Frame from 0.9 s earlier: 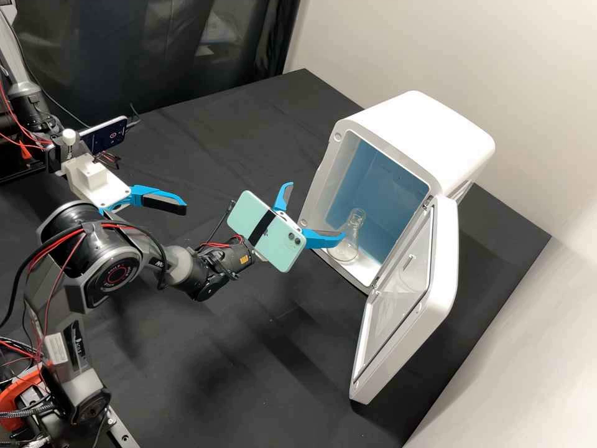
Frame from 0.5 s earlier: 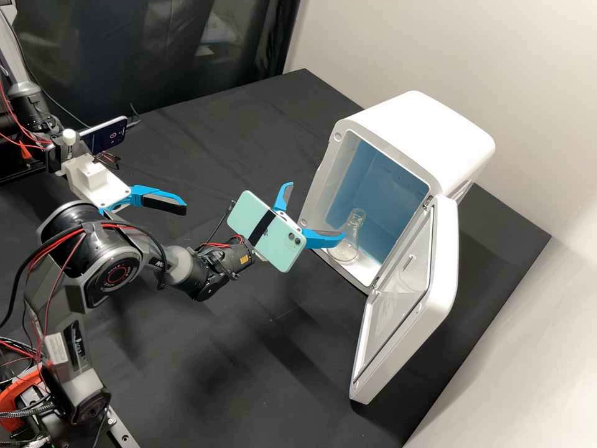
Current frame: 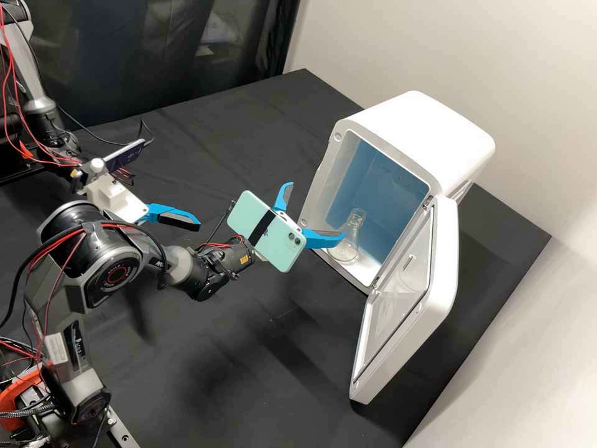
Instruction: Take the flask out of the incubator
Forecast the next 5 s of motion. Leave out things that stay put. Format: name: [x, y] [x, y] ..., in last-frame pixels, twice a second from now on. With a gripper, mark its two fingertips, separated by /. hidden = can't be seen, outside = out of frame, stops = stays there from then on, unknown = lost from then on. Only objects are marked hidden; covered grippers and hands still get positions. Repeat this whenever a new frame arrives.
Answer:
robot's left gripper: [129, 262]/[191, 218] [176, 245]/[218, 199] [198, 233]/[233, 186] [198, 233]/[233, 186] [198, 233]/[233, 186] [194, 236]/[231, 189] [194, 234]/[232, 187] stops
robot's right gripper: [339, 238]/[293, 191] [339, 238]/[293, 191] [339, 238]/[293, 192] [339, 238]/[293, 192] [337, 245]/[292, 199] [348, 259]/[307, 215] [366, 267]/[329, 220] [363, 251]/[325, 210] [366, 246]/[328, 206] [368, 248]/[331, 209] [367, 247]/[344, 222]

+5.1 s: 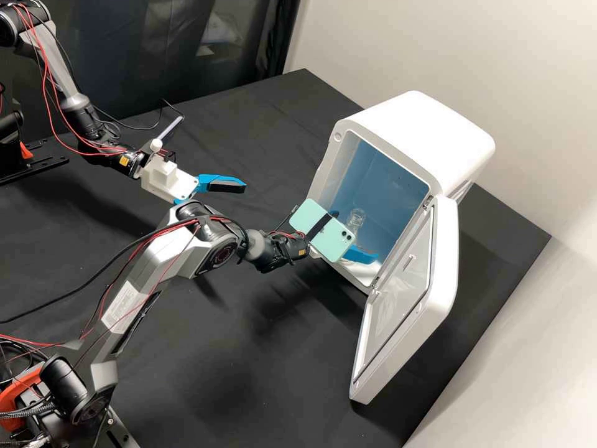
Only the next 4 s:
clear glass conical flask: [347, 238] [347, 238] [347, 238] [349, 240] [343, 245] [312, 252] [298, 259] [288, 266] [278, 273]
robot's right gripper: [368, 248]/[347, 225] [369, 248]/[348, 224] [370, 248]/[348, 225] [370, 249]/[349, 226] [363, 254]/[342, 229] [334, 259]/[311, 233] [307, 278]/[282, 254] [299, 285]/[274, 261] [307, 297]/[265, 257]

